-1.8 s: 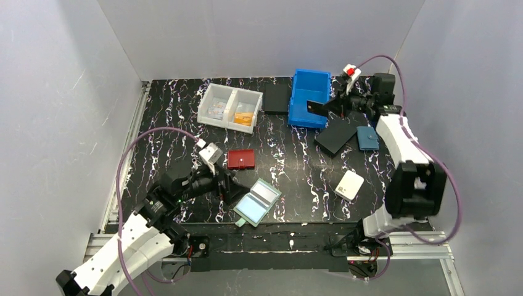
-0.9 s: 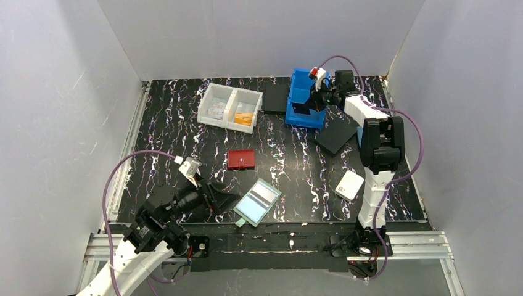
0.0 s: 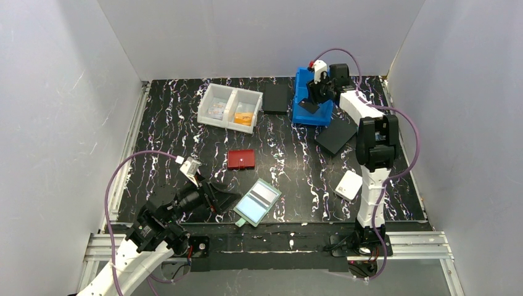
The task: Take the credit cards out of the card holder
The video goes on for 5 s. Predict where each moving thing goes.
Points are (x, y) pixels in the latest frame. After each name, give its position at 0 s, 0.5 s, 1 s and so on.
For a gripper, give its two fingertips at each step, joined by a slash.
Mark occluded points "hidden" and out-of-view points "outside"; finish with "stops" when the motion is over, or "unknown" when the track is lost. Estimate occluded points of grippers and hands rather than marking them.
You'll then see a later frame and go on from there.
light green card holder: (257, 202) (257, 202) (257, 202) (257, 202) (257, 202) (257, 202) (257, 202) (257, 202) (258, 200) (261, 194) (264, 191)
silver credit card: (264, 194) (264, 194) (264, 194) (264, 194) (264, 194) (264, 194) (264, 194) (265, 195) (266, 193) (270, 188) (273, 186)
robot's left gripper: (228, 185)/(241, 194) (235, 193)/(248, 193) (247, 205)/(263, 201) (253, 200)/(269, 193) (253, 202)/(268, 192) (252, 202)/(269, 192) (250, 204)/(267, 192) (256, 201)/(268, 193) (257, 200)/(268, 193) (261, 191)/(271, 190) (250, 185)/(269, 182)
robot's right gripper: (309, 100)/(317, 95) (310, 112)/(321, 102) (296, 166)/(301, 157) (288, 171)/(292, 162) (289, 172)/(292, 162) (290, 172)/(294, 163) (290, 171)/(294, 162) (290, 171)/(294, 163) (290, 171)/(294, 163) (289, 170)/(293, 161) (280, 172)/(286, 168)

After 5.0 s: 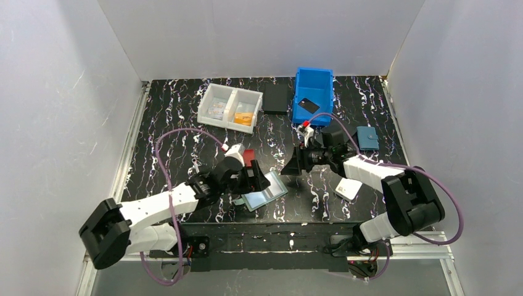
silver credit card: (273, 186) (273, 186) (273, 186) (272, 186) (271, 185) (270, 184) (267, 184) (265, 185) (262, 187) (259, 190) (256, 192)
robot's left gripper: (251, 185)/(269, 182) (248, 183)/(263, 178) (257, 188)/(267, 184) (259, 194)/(263, 192) (261, 194)/(264, 193) (262, 195)/(267, 193) (261, 195)/(272, 192) (262, 195)/(275, 191) (265, 195)/(273, 192) (258, 201)/(265, 198) (251, 198)/(259, 192)
robot's right gripper: (280, 172)/(286, 168) (272, 181)/(278, 179) (271, 184)/(277, 182) (271, 184)/(277, 183) (271, 185)/(275, 184) (270, 184)/(273, 184) (267, 182)/(269, 182) (265, 183)/(267, 183) (263, 185)/(265, 186) stops

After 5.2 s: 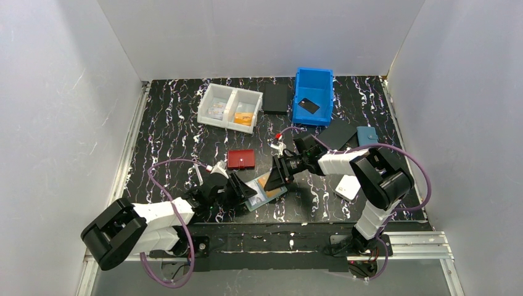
light green card holder: (264, 191) (262, 189) (264, 184) (267, 180) (268, 179) (268, 179) (269, 179) (271, 181) (270, 180) (269, 182) (267, 184)
silver credit card: (255, 193) (254, 190) (256, 184) (260, 180) (262, 179) (263, 179) (263, 180) stops
robot's left gripper: (250, 196)/(256, 191) (251, 191)/(252, 191) (256, 185)/(257, 185) (260, 182)/(261, 183) (261, 182)/(261, 182) (262, 180)/(263, 180) (256, 182)/(257, 182) stops
robot's right gripper: (264, 189)/(267, 189) (266, 188)/(268, 186) (268, 185)/(268, 182) (268, 182)/(269, 180) stops

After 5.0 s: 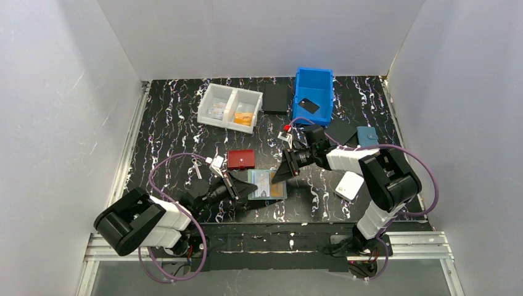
light green card holder: (267, 184) (267, 180) (269, 176) (273, 174) (275, 175) (275, 176) (274, 178) (274, 176) (272, 179) (269, 184) (266, 189)
silver credit card: (262, 184) (264, 179) (265, 175) (268, 174) (269, 176) (269, 177) (269, 179) (270, 176) (272, 174) (275, 171) (277, 169)
robot's left gripper: (257, 186)/(257, 186) (259, 182)/(259, 182) (262, 177)/(263, 177) (262, 179)/(262, 179) (251, 183)/(258, 181) (245, 187)/(256, 187) (253, 185)/(261, 186) (263, 187)/(264, 187) (260, 184)/(260, 184) (253, 184)/(253, 184) (250, 198)/(251, 198)
robot's right gripper: (271, 181)/(272, 180) (270, 181)/(271, 180) (269, 177)/(270, 177) (273, 174)/(273, 174) (276, 176)/(276, 176) (277, 176)/(277, 176) (276, 178)/(276, 178) (276, 177)/(276, 177) (277, 175)/(277, 175) (281, 171)/(281, 171) (284, 169)/(284, 169)

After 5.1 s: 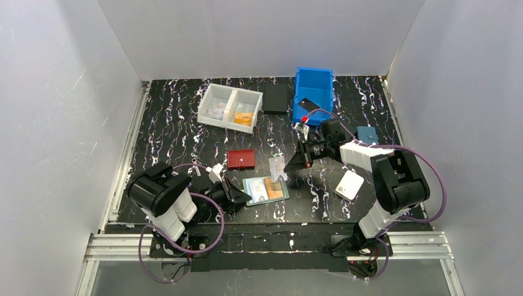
silver credit card: (278, 168) (276, 171) (275, 176) (274, 181) (271, 181) (269, 181) (270, 175) (270, 173) (270, 173) (271, 178) (272, 182)
robot's left gripper: (250, 197)/(251, 196) (233, 184)/(244, 183) (242, 180)/(256, 184) (268, 178)/(274, 183) (273, 184)/(274, 185) (264, 180)/(264, 180) (267, 173)/(267, 173) (266, 172)/(267, 172) (240, 163)/(251, 167) (246, 161)/(261, 174) (261, 168)/(268, 196)
robot's right gripper: (284, 169)/(284, 169) (282, 171)/(282, 171) (282, 178)/(282, 178) (282, 182)/(282, 182) (282, 185)/(281, 183) (282, 188)/(278, 178) (280, 185)/(275, 179) (277, 179)/(277, 179) (279, 180)/(279, 180) (279, 184)/(279, 184) (280, 186)/(280, 186)

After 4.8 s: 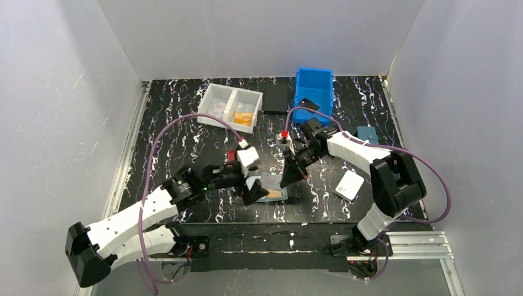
silver credit card: (271, 182) (272, 182) hidden hidden hidden hidden hidden (260, 186) (220, 128) (213, 110) (214, 110)
robot's left gripper: (258, 168)/(269, 192) (268, 169)/(272, 195) (275, 175)/(277, 190) (276, 181)/(276, 187) (276, 181)/(277, 187) (275, 183)/(276, 188) (275, 185)/(275, 186) (263, 185)/(263, 186) (221, 129)/(221, 130) (209, 106)/(209, 107) (214, 104)/(214, 105)
robot's right gripper: (280, 186)/(280, 186) (280, 188)/(280, 188) (280, 189)/(280, 189) (280, 189)/(280, 189) (281, 190)/(281, 190) (281, 189)/(281, 189) (281, 189)/(281, 189) (282, 194)/(279, 181) (288, 180)/(288, 164) (291, 177)/(291, 162) (294, 173)/(295, 159)

